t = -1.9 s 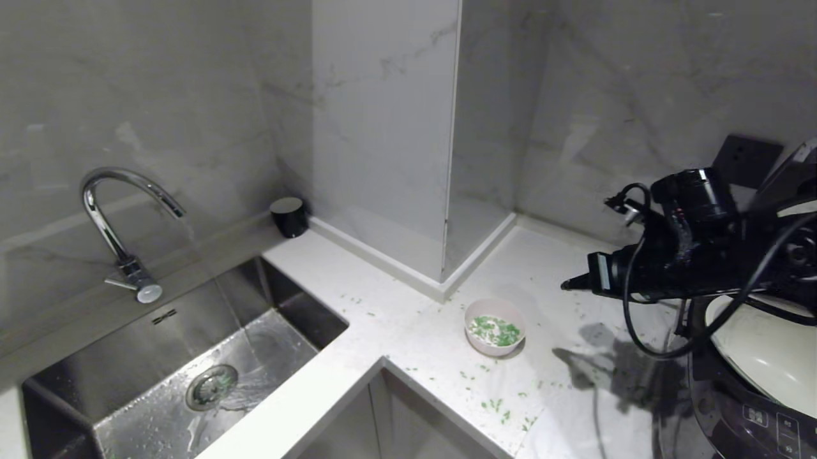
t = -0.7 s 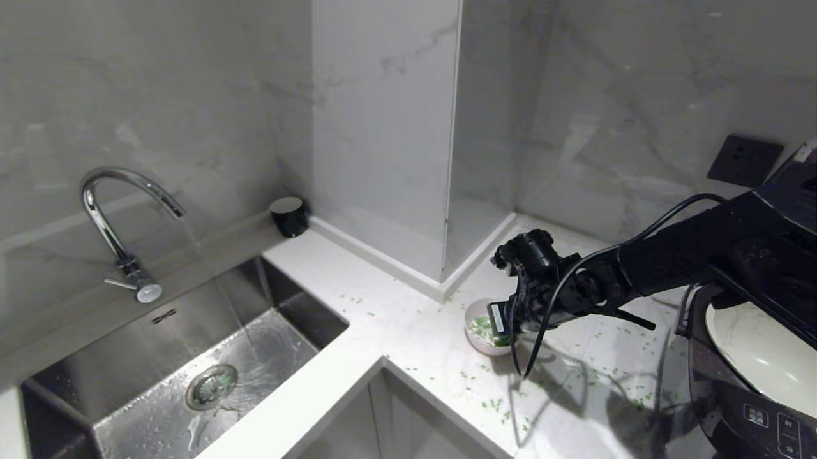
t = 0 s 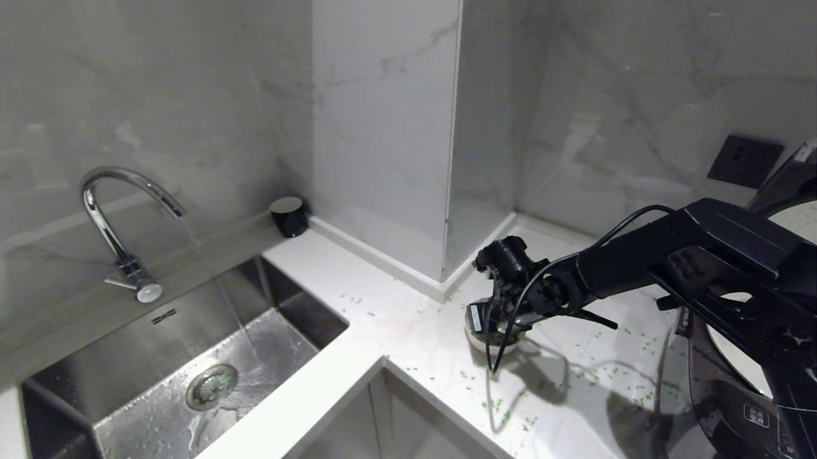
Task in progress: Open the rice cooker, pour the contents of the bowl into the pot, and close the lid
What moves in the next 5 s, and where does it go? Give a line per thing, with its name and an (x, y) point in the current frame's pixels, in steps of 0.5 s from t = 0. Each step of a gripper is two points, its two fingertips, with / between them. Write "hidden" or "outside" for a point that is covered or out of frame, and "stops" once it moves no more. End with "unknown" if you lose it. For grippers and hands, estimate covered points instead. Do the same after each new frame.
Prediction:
pink bowl of green and white grains: (494, 328) (486, 325) (465, 327) (444, 329) (425, 328) (419, 326) stops
robot's right gripper: (479, 328)/(480, 328) (464, 326)/(465, 326) (438, 322)/(438, 322) (418, 322)/(419, 322) (396, 317)/(397, 317) (396, 305)/(397, 305) (421, 273)/(422, 273) (533, 240)/(534, 240) outside outside outside

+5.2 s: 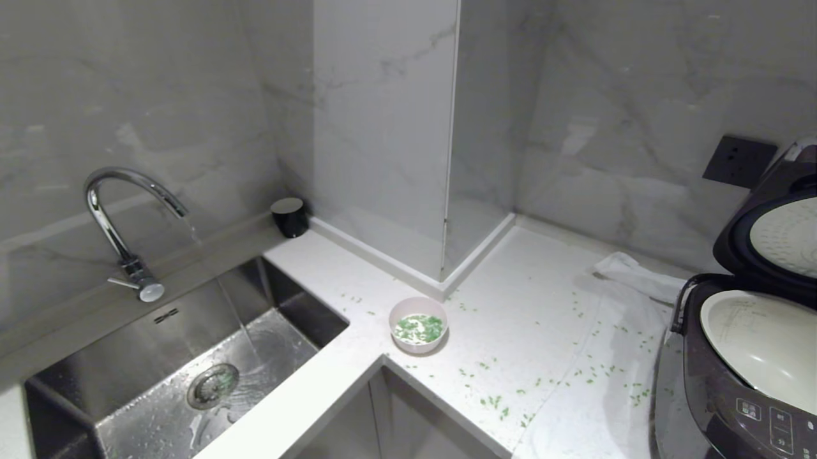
robot's left gripper: outside outside outside (190, 211)/(193, 211) (365, 256)/(368, 256) (393, 306)/(401, 306) (379, 316)/(414, 314) (377, 325)/(421, 321) (391, 335)/(414, 334) (401, 334)/(403, 334) (394, 329)/(396, 329)

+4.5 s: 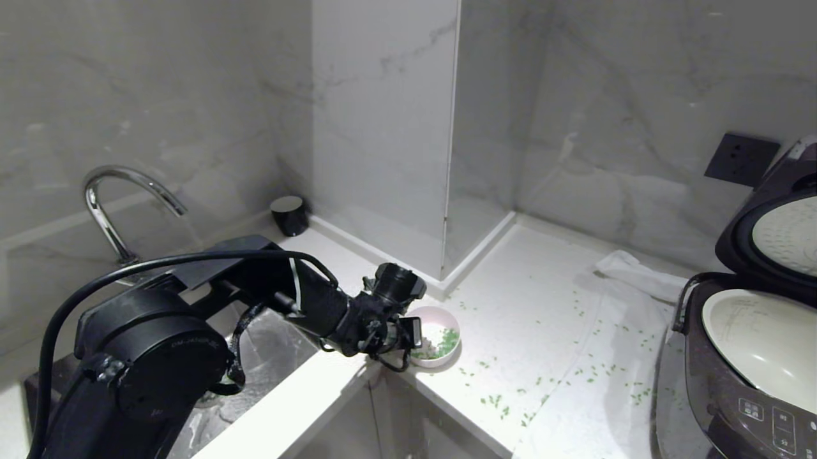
pink bowl of green and white grains: (430, 337) (414, 327) (398, 317) (391, 320) (383, 323) (382, 324) (382, 325) (382, 325) (356, 327) (322, 323) (272, 307)
robot's left gripper: (401, 334)/(403, 334) (395, 330)/(398, 330) (370, 311)/(372, 311) (357, 312)/(359, 312) (351, 320)/(363, 317) (340, 328)/(375, 322) (357, 326)/(361, 325) (354, 327)/(357, 327) (331, 325)/(334, 324) (292, 328)/(296, 327) (230, 316)/(233, 313)

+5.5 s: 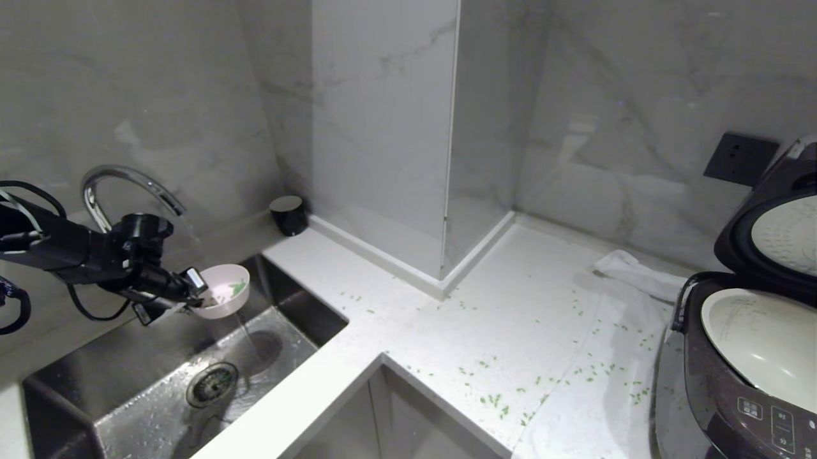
pink bowl of green and white grains: (220, 291) (213, 283) (214, 279) (212, 272) (216, 281) (216, 282) (217, 286) (216, 282) (221, 282) (230, 294) (271, 298)
robot's left gripper: (194, 305)/(198, 303) (186, 297)/(189, 294) (192, 295)/(195, 292) (192, 289)/(195, 286) (194, 297)/(197, 294) (193, 297)/(196, 294) (195, 300)/(198, 298) (191, 296)/(194, 293) (197, 295)/(200, 293) (203, 313)/(207, 310) (246, 311)/(249, 308)

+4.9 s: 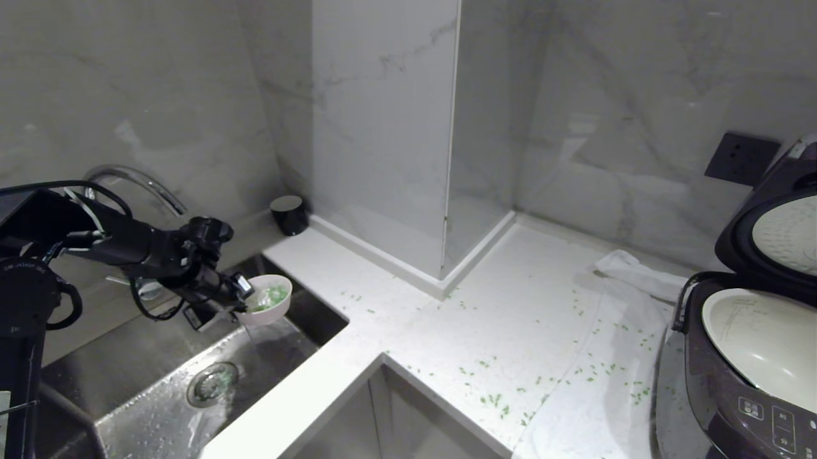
pink bowl of green and white grains: (263, 300) (324, 291) (380, 291) (412, 310) (417, 323) stops
robot's left gripper: (239, 313)/(243, 310) (296, 297)/(300, 295) (362, 296)/(366, 295) (391, 315)/(395, 314) (386, 331)/(403, 325) (358, 310)/(392, 295) (293, 282)/(338, 259) (199, 305)/(258, 283) (107, 334)/(173, 298) (81, 323)/(141, 284) (91, 313)/(144, 275)

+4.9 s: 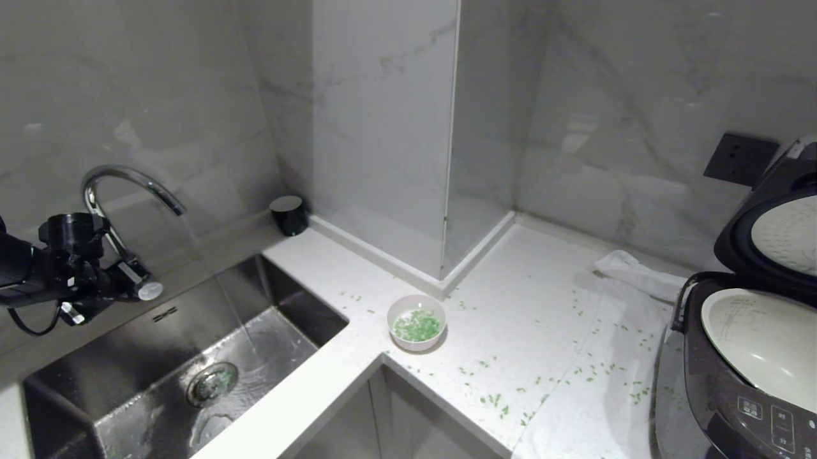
robot's left gripper: (89, 314)/(143, 276) (102, 300)/(135, 277) (114, 288)/(116, 287) (109, 287)/(111, 285) (107, 296)/(109, 295) (106, 296)/(108, 295) (152, 314)/(154, 312) (200, 307)/(203, 306) (182, 300)/(185, 300) (96, 328)/(99, 328) outside

